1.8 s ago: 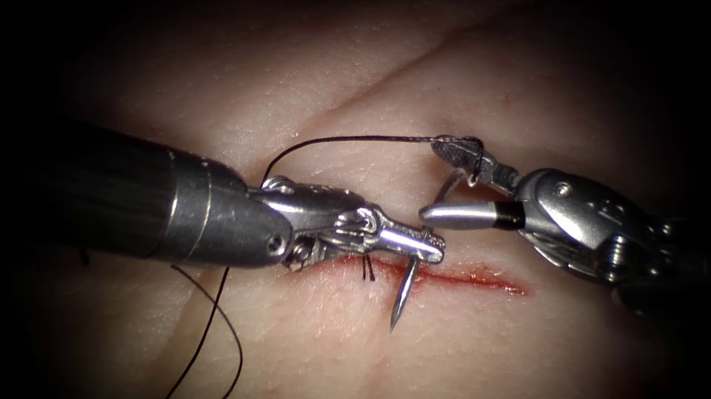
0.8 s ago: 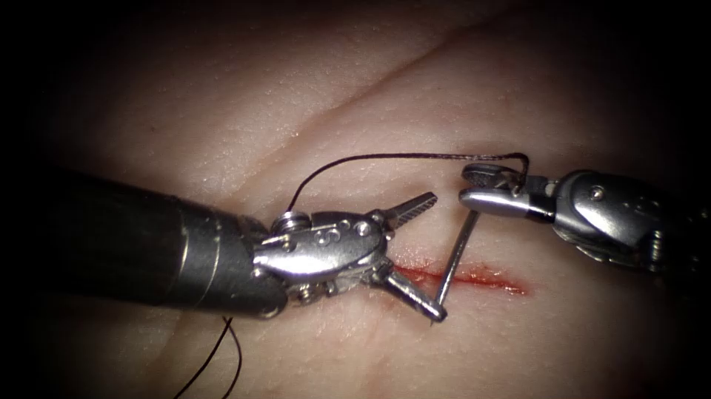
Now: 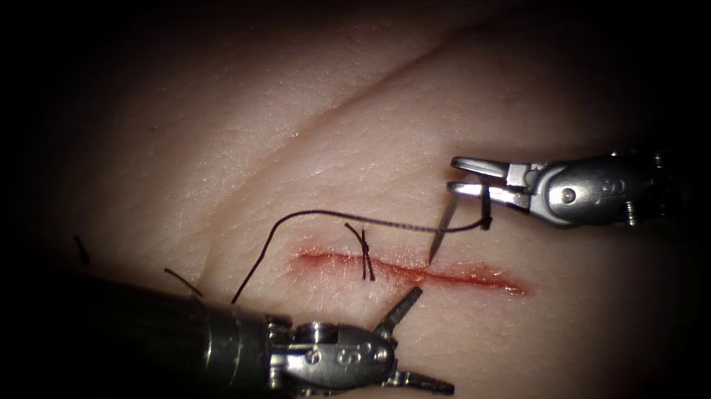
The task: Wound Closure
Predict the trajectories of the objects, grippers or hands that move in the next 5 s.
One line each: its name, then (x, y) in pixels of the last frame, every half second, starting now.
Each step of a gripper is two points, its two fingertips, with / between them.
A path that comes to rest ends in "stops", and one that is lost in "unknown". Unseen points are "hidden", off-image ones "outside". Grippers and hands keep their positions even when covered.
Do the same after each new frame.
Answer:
curved suture needle: (458, 211) (451, 211) (444, 211) (438, 211) (428, 258) (422, 285) (415, 296) (412, 302) (428, 289) (441, 260) (441, 243)
black suture thread: (268, 246) (257, 242) (246, 238) (234, 234) (239, 232) (241, 235) (239, 239) (238, 241) (243, 241) stops
left gripper: (418, 290)/(452, 389) (414, 291)/(447, 384) (411, 291)/(442, 379) (408, 292)/(437, 374) (403, 293)/(431, 372) (389, 299)/(415, 377) (384, 302)/(408, 380) (387, 300)/(412, 378) (392, 298)/(418, 375) (399, 289)/(426, 364) (401, 290)/(428, 360)
right gripper: (453, 162)/(449, 186) (445, 165)/(440, 188) (436, 168)/(431, 190) (428, 171)/(422, 192) (416, 213)/(411, 230) (409, 237)/(405, 254) (401, 250)/(398, 267) (397, 257)/(394, 273) (413, 247)/(408, 263) (425, 227)/(420, 244) (426, 212)/(421, 233)

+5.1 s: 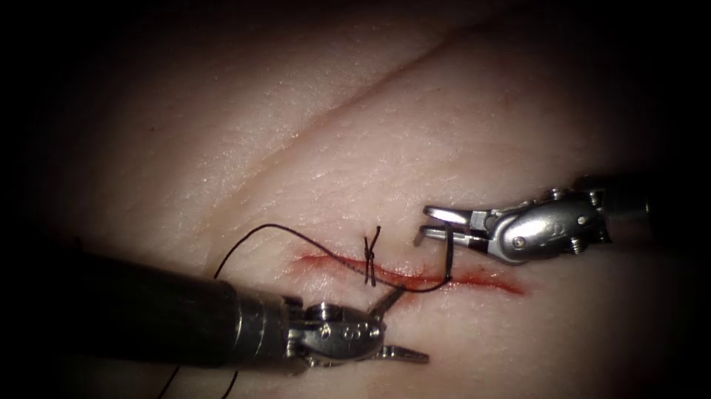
curved suture needle: (441, 241) (432, 230) (425, 212) (423, 192) (420, 180) (419, 174) (415, 180) (411, 203) (410, 243) (414, 272) (414, 267)
black suture thread: (247, 237) (234, 238) (231, 232) (239, 224) (245, 217) (256, 209) (256, 204) (243, 204) (228, 211) (220, 216) (218, 216)
left gripper: (401, 290)/(428, 359) (399, 297)/(424, 367) (395, 300)/(420, 371) (393, 301)/(416, 372) (392, 301)/(415, 372) (392, 303)/(414, 374) stops
right gripper: (425, 209)/(421, 231) (412, 203)/(412, 225) (406, 181)/(406, 203) (406, 162)/(406, 180) (403, 149)/(402, 165) (400, 147)/(399, 161) (394, 159)/(393, 172) (389, 180)/(388, 190) (387, 213)/(387, 223) (391, 234)/(395, 255) (397, 211)/(408, 250)

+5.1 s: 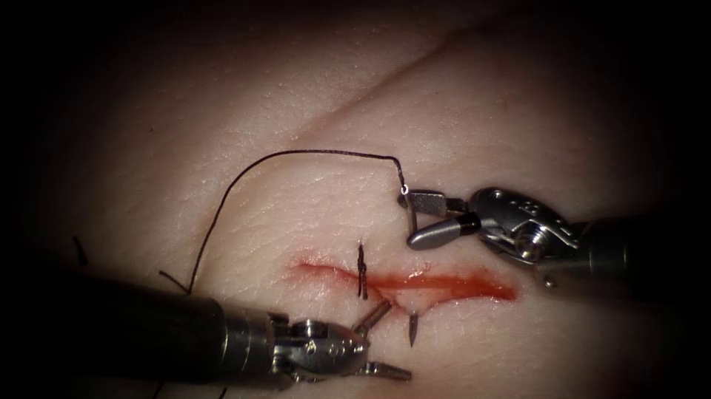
curved suture needle: (413, 262) (412, 251) (412, 245) (412, 258) (410, 273) (414, 271) (416, 266) (417, 263) (419, 279) (421, 299) (434, 335)
black suture thread: (219, 216) (223, 215) (227, 214) (233, 215) (232, 220) (237, 221) (240, 222) (243, 222) (247, 232) (251, 244) (271, 281)
left gripper: (388, 305)/(410, 376) (386, 305)/(408, 376) (385, 305)/(406, 377) (377, 309)/(399, 381) (373, 312)/(392, 384) (382, 311)/(393, 383) (394, 312)/(399, 376) (413, 308)/(418, 366) (423, 318)/(427, 359) (431, 331)/(433, 352) outside
right gripper: (399, 199)/(410, 242) (399, 179)/(394, 223) (397, 184)/(394, 197) (397, 204)/(394, 214) (401, 219)/(399, 234) (419, 204)/(419, 230) (441, 187)/(444, 216) (442, 196)/(444, 225) (443, 202)/(445, 232) (444, 208)/(447, 238) (463, 217)/(464, 233)

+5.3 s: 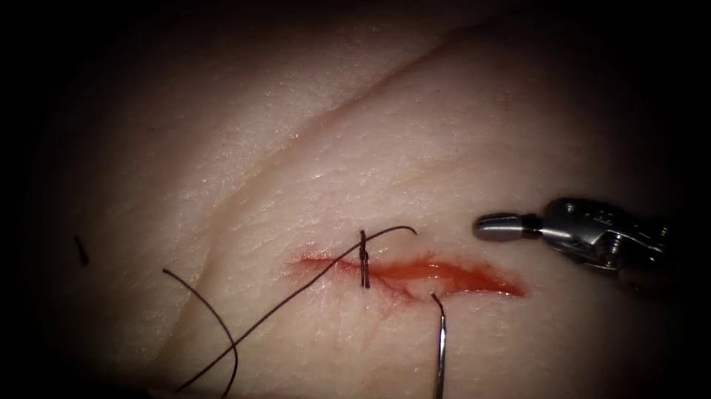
curved suture needle: (441, 357) (441, 294) (418, 221) (409, 215) (406, 240) (412, 255) (423, 264) (434, 268) (448, 267) (460, 265) (467, 270)
black suture thread: (282, 303) (299, 290) (324, 270) (341, 256) (343, 255) (343, 256) (344, 254) stops
left gripper: outside outside (437, 300)/(444, 329) (435, 285)/(443, 312) (439, 306)/(445, 329) (447, 324)/(453, 345) (457, 334)/(463, 355) (466, 340)/(470, 361) (450, 328)/(454, 376) (412, 309)/(419, 398) (403, 305)/(409, 372)
right gripper: (474, 223)/(474, 231) (497, 217)/(498, 246) (511, 218)/(517, 263) (502, 234)/(511, 269) (462, 241)/(469, 272) (427, 234)/(431, 260) (415, 230)/(418, 255) (410, 230)/(411, 250) (418, 229)/(419, 242) (434, 216)/(435, 229) (445, 210)/(445, 226)

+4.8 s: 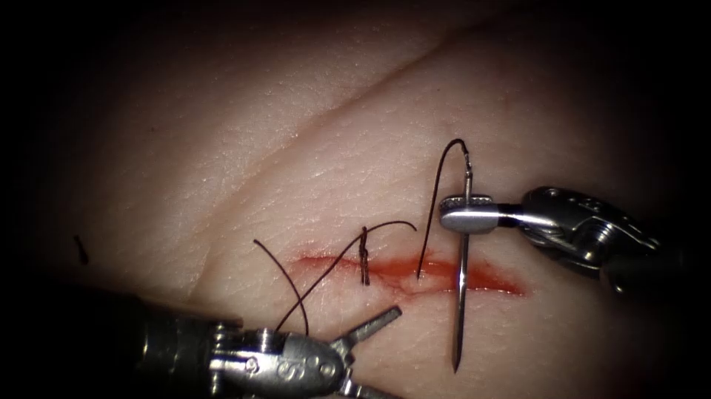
curved suture needle: (464, 263) (470, 280) (473, 290) (474, 289) (474, 286) (473, 287) (466, 276) (455, 255) (451, 231) (442, 235) (439, 251)
black suture thread: (349, 248) (344, 252) (341, 255) (341, 255) (341, 255) (342, 251) (341, 253) (339, 263) (338, 264) (337, 269) (337, 271)
left gripper: (398, 311)/(405, 398) (412, 295)/(414, 332) (417, 283)/(416, 290) (413, 285)/(411, 292) (417, 294)/(415, 300) (418, 287)/(415, 291) (413, 284)/(409, 287) (411, 293)/(407, 297) (404, 296)/(401, 301) (403, 301)/(399, 307) (402, 303)/(398, 308)
right gripper: (442, 205)/(442, 221) (449, 217)/(450, 234) (454, 224)/(455, 242) (455, 222)/(455, 240) (455, 218)/(455, 237) (455, 221)/(455, 239) (452, 210)/(452, 230) (446, 188)/(446, 211) (450, 170)/(446, 193) (444, 177)/(439, 201) (440, 203)/(434, 226)

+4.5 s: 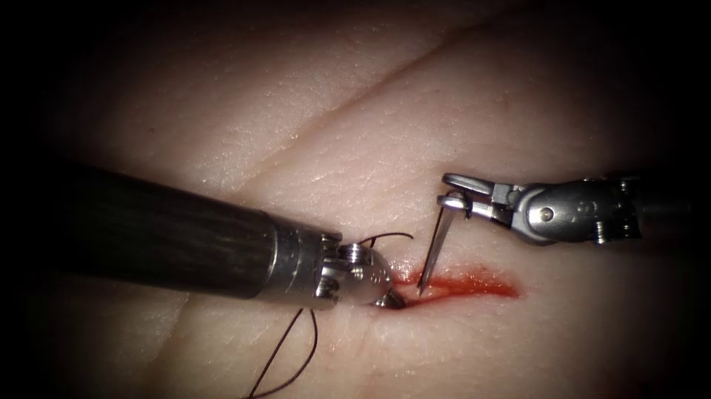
curved suture needle: (442, 235) (439, 251) (439, 262) (445, 254) (430, 246) (426, 241) (422, 236) (423, 234) (423, 227) stops
black suture thread: (337, 269) (337, 271) (337, 269) (338, 261) (334, 265) (335, 265) (337, 261) (340, 255) (343, 251) stops
left gripper: (403, 301)/(399, 307) (402, 303)/(398, 308) (410, 311)/(406, 319) (441, 344)/(438, 361) (414, 364)/(412, 371) (403, 358)/(402, 366) (398, 365)/(397, 372) (404, 359)/(403, 366) (405, 359)/(404, 367) stops
right gripper: (444, 177)/(439, 201) (440, 203)/(434, 226) (438, 223)/(432, 245) (440, 219)/(434, 241) (420, 214)/(416, 236) (416, 206)/(414, 228) (410, 198)/(408, 221) (408, 192)/(408, 214) (408, 182)/(407, 201) (404, 186)/(403, 202) (402, 187)/(402, 201)

